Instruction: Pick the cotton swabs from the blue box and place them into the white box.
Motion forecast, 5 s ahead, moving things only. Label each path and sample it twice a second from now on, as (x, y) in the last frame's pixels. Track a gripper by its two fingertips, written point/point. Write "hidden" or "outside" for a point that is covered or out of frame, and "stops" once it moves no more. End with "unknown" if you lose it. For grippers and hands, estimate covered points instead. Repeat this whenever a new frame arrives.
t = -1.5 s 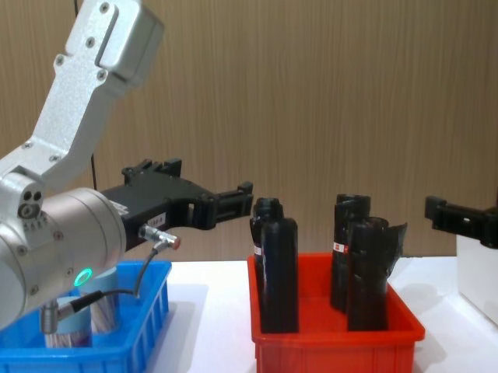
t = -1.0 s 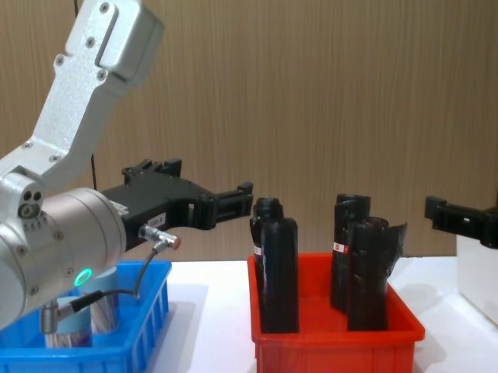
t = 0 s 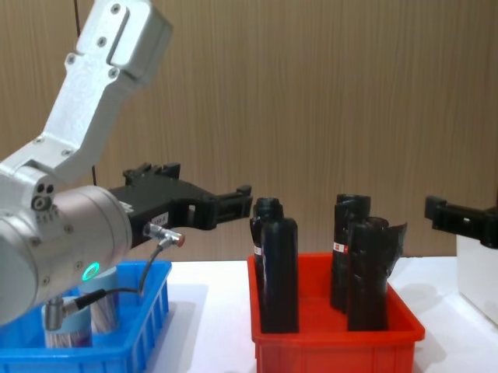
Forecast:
clear swab jar with blue lid: (68, 333) (68, 333) (68, 333) (68, 333) (68, 333) (68, 333) (68, 332) (69, 330) (70, 328) (89, 279) (131, 221)
left gripper: (245, 201)/(173, 174) (207, 217)/(135, 198) (170, 234)/(98, 221) (131, 258)/(59, 249) (109, 279)/(39, 272) (103, 295)/(35, 288) (101, 301)/(41, 293) (100, 305)/(49, 297) (98, 309)/(58, 300) (117, 261)/(76, 249) (157, 202)/(116, 189)

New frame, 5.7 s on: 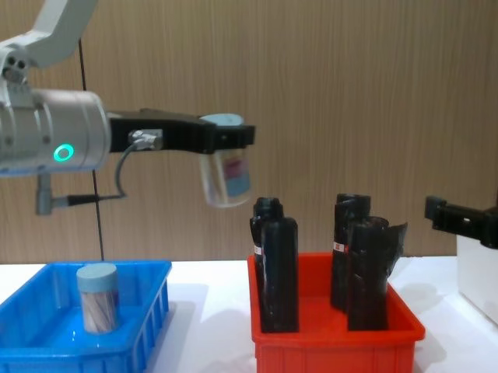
clear swab jar with blue lid: (225, 161) (285, 152) (329, 148) (345, 144) (348, 143) (351, 142) (351, 142) (352, 142) (350, 142) (345, 140) (344, 135)
left gripper: (248, 135)/(207, 128) (308, 122)/(270, 118) (355, 113)/(317, 113) (371, 108)/(334, 109) (374, 106)/(337, 107) (377, 105)/(340, 106) (378, 105)/(340, 106) (378, 105)/(341, 106) (378, 105)/(341, 106) (379, 105)/(339, 106) (383, 104)/(335, 107)
right gripper: (432, 209)/(496, 195) (432, 209)/(496, 195) (431, 209)/(496, 195) (423, 206)/(491, 193) (404, 193)/(467, 182) (385, 180)/(444, 172) (363, 173)/(416, 165) (341, 166)/(388, 159) (326, 160)/(367, 154) (325, 156)/(358, 151) (326, 151)/(357, 147)

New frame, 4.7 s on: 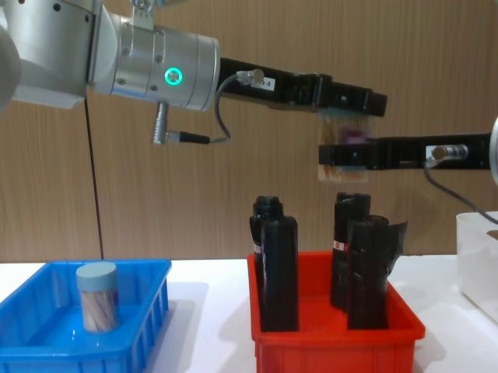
clear swab jar with blue lid: (344, 138) (345, 132) (363, 145) (432, 159) hidden hidden hidden hidden hidden hidden hidden
left gripper: (380, 105)/(338, 106) (384, 104)/(332, 107) (384, 104)/(332, 107) (384, 104)/(332, 107) (384, 104)/(332, 107) (384, 104)/(332, 107) (384, 104)/(332, 107) (384, 104)/(332, 107) (380, 111)/(327, 112) (364, 131)/(310, 127) (334, 161)/(279, 150)
right gripper: (325, 155)/(356, 150) (327, 149)/(357, 145) (344, 160)/(375, 155) (412, 175)/(446, 171) outside outside outside outside outside outside outside

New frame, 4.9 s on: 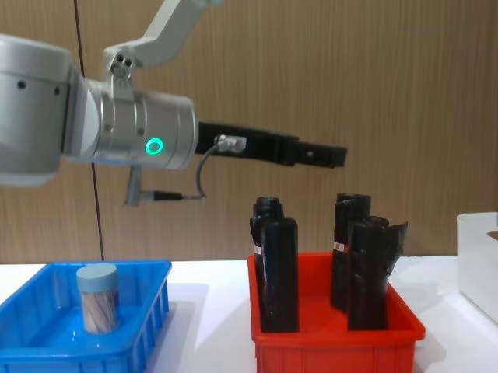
left gripper: (340, 157)/(285, 148) (311, 179)/(254, 159) (283, 194)/(222, 167) (256, 198)/(188, 169) (246, 199)/(174, 171) stops
right gripper: outside (455, 216)/(496, 203) (432, 210)/(496, 196) (432, 209)/(496, 195) (430, 211)/(496, 197) (419, 218)/(482, 207) (408, 225)/(466, 216) (386, 225)/(439, 218) (369, 223)/(419, 216) (359, 222)/(408, 216) (353, 225)/(399, 218)

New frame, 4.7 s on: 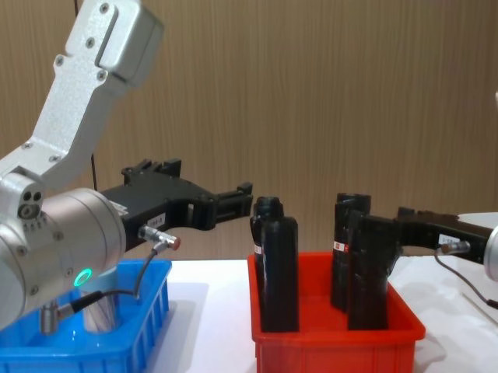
black garbage bag roll: (370, 280) (368, 279) (367, 279) (366, 274) (381, 215) (436, 152) (489, 131) hidden hidden hidden hidden
right gripper: (356, 222)/(405, 216) (352, 226)/(395, 219) (348, 231)/(386, 222) (346, 228)/(379, 219) (360, 164)/(395, 157) (415, 96)/(449, 91) (468, 72)/(496, 66) outside outside outside outside

